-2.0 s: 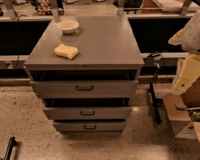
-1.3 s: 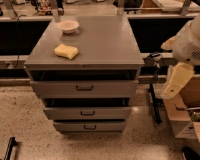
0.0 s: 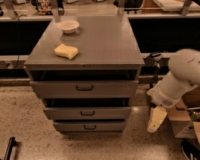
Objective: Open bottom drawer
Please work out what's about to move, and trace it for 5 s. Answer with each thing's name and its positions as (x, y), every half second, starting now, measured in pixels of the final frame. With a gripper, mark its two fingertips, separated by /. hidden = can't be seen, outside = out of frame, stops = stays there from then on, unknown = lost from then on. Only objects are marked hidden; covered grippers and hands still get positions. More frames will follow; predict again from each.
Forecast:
robot gripper with yellow fingers: (147, 93)/(151, 131) (145, 102)/(148, 139) (141, 107)/(144, 142) (126, 120)/(132, 154) (118, 124)/(125, 157) (112, 125)/(119, 156) (103, 129)/(107, 159) (100, 133)/(106, 159) (100, 132)/(104, 159) (101, 128)/(101, 158) (102, 126)/(102, 154)

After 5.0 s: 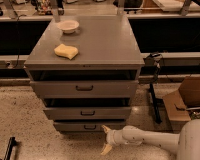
grey metal drawer with black handle: (90, 125) (90, 125) (90, 125) (90, 125) (90, 125) (90, 125) (90, 125) (90, 126) (89, 127) (89, 129) (89, 131)
robot gripper with yellow fingers: (102, 126)/(102, 154) (105, 124)/(104, 151) (109, 121)/(106, 147) (110, 120)/(107, 145) (111, 119)/(108, 143) (112, 118)/(108, 140) (111, 119)/(108, 138) (111, 120)/(108, 134) (110, 122)/(108, 135) (108, 128)/(107, 139) (107, 131)/(107, 146)

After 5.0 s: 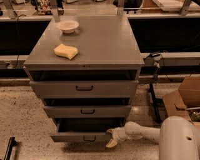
robot gripper with yellow fingers: (107, 131)/(107, 146) (107, 129)/(108, 151) (108, 125)/(108, 151) (106, 129)/(106, 148) (106, 131)/(105, 144) (106, 134)/(106, 148) (105, 136)/(107, 152) (106, 130)/(108, 154) (105, 130)/(107, 153) (104, 129)/(107, 150) (105, 129)/(106, 142)

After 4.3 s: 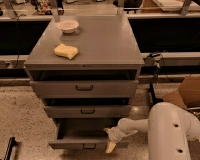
grey metal drawer with black handle: (89, 135) (89, 135) (89, 135) (89, 135) (89, 135) (89, 135) (89, 135) (89, 135) (89, 135) (89, 138) (89, 141)
robot gripper with yellow fingers: (104, 129)/(107, 152) (105, 129)/(107, 145) (105, 129)/(106, 137) (106, 129)/(106, 132) (107, 130)/(107, 132) (108, 130)/(108, 132) (108, 131)/(108, 133) (107, 133)/(108, 135) (106, 135)/(107, 137) (105, 141)/(105, 143) (102, 146)/(103, 148)

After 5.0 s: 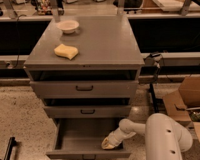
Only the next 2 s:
robot gripper with yellow fingers: (102, 146)/(103, 148) (100, 146)/(101, 148) (98, 147)/(99, 149) (96, 146)/(97, 149) (96, 145)/(97, 148)

